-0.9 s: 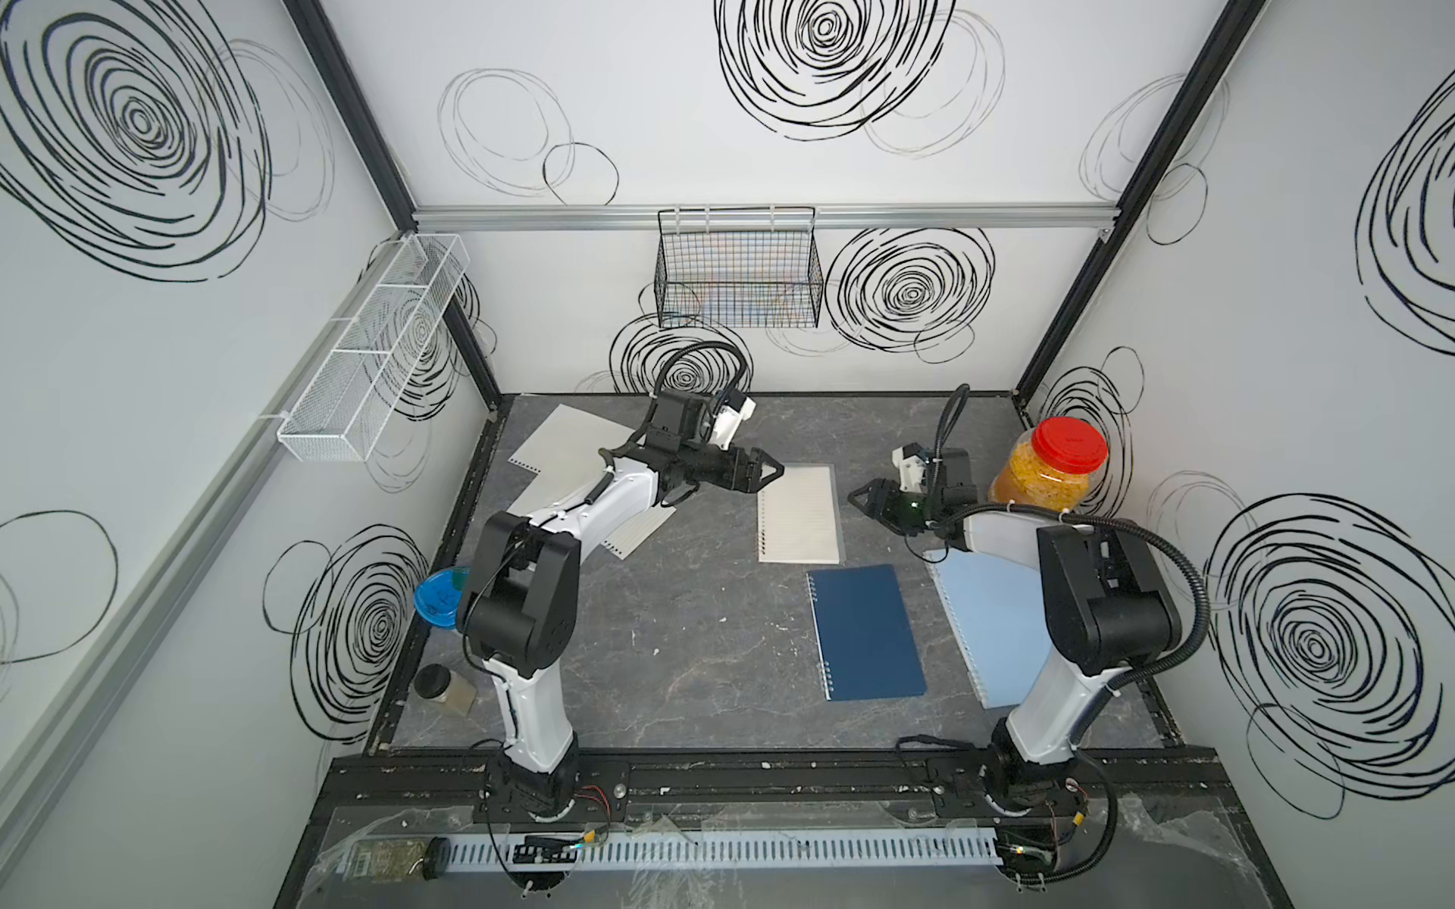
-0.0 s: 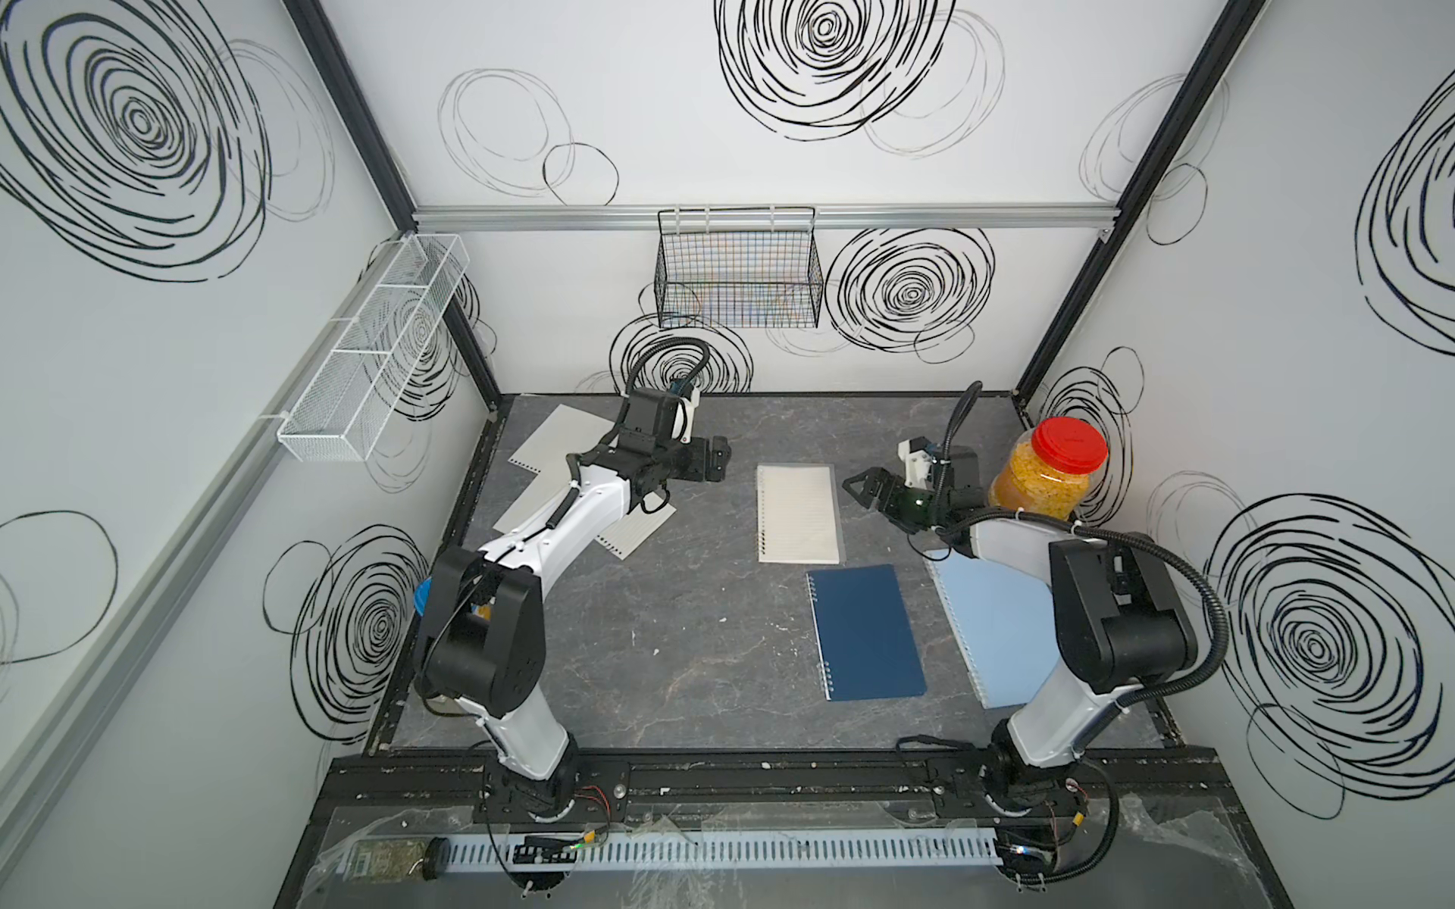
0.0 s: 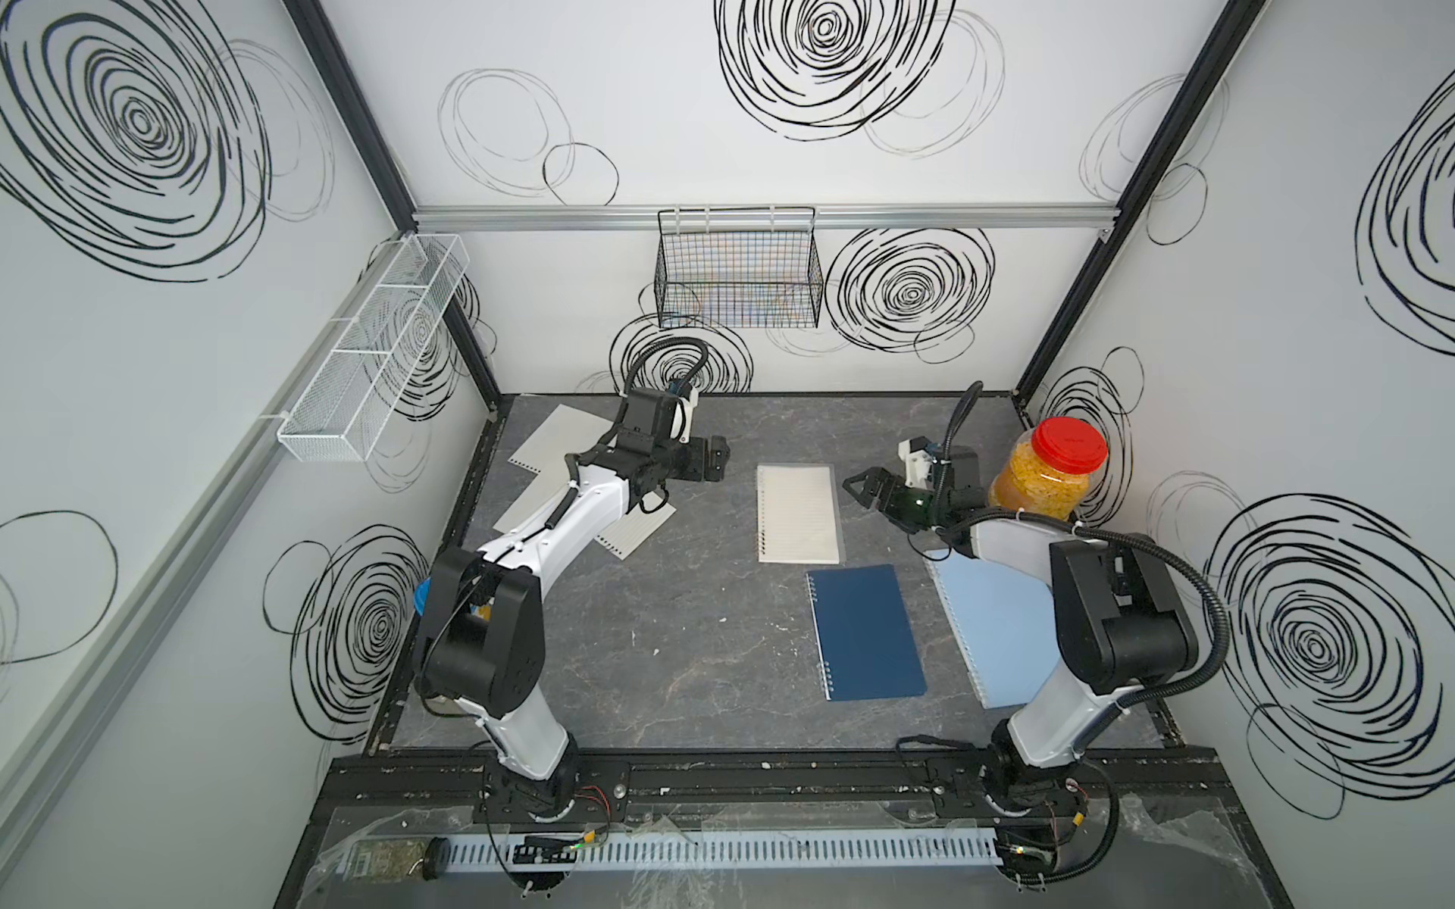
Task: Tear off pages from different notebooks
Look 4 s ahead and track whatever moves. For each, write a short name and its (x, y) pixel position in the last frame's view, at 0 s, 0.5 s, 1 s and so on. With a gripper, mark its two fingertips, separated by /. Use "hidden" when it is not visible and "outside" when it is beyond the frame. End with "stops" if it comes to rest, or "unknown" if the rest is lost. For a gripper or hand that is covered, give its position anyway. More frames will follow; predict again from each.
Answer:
robot's left gripper: (676, 448)/(727, 453) (596, 447)/(649, 439) (518, 502)/(568, 479) (528, 517)/(581, 503) (563, 522)/(618, 519) stops
robot's right gripper: (844, 484)/(876, 504) (850, 480)/(885, 494) (854, 487)/(890, 500) (856, 480)/(892, 493) (859, 476)/(897, 489) (878, 466)/(924, 470) (931, 487)/(988, 493) (953, 517)/(1008, 527) (931, 516)/(984, 517)

